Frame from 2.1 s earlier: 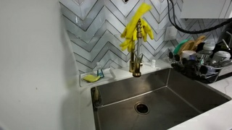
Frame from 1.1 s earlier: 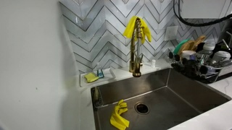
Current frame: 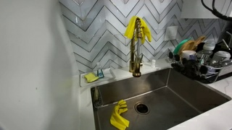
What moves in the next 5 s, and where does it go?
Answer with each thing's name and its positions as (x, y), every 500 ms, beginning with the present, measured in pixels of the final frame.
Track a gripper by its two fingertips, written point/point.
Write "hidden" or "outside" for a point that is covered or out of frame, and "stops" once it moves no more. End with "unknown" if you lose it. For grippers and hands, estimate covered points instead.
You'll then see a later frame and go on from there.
gripper: outside outside outside (163, 25)/(154, 2) (153, 44)/(146, 29) (153, 45)/(147, 31) (157, 63)/(157, 59) (152, 65)/(157, 67) (148, 66)/(152, 68) (127, 69)/(128, 79) (119, 74)/(120, 87)

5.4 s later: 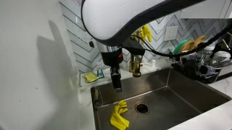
gripper: (118, 76)/(120, 90) (118, 86)/(120, 100) (119, 98)/(122, 113) (122, 101)/(124, 116) (127, 109)/(125, 124) (127, 111)/(124, 125) (126, 110)/(122, 123) (125, 111)/(120, 123) (121, 111)/(116, 121) (119, 114)/(117, 117) (118, 115)/(118, 115)

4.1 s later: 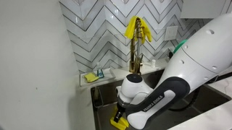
yellow rubber glove: (119, 117) (120, 116) (120, 115) (121, 114) (126, 112) (131, 109) (133, 108) (147, 101) (159, 95) (159, 92) (168, 74)
gripper: (120, 112)/(116, 120) (118, 114)/(117, 116) (118, 114)/(118, 114) (118, 107)/(118, 108) (123, 105)/(123, 105) (129, 99)/(129, 99) (132, 98)/(132, 98) (146, 92)/(146, 92) (158, 83)/(157, 84) (160, 80)/(159, 80) (170, 58)/(169, 58)

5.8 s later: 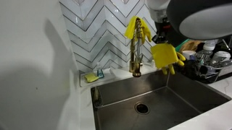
yellow rubber glove: (166, 57) (165, 35) (165, 12) (153, 6) (146, 9) (143, 10) (142, 11) (140, 13) (139, 16) hidden hidden
gripper: (169, 41)/(169, 41) (174, 11)/(174, 11) outside outside outside outside outside outside outside outside (133, 9)/(133, 9)

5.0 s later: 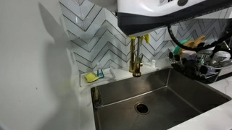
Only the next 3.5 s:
gripper: (133, 9)/(133, 9) (134, 16)/(134, 16) (134, 17)/(130, 21) (136, 12)/(124, 24) (130, 17)/(116, 27) (130, 10)/(113, 18) outside outside

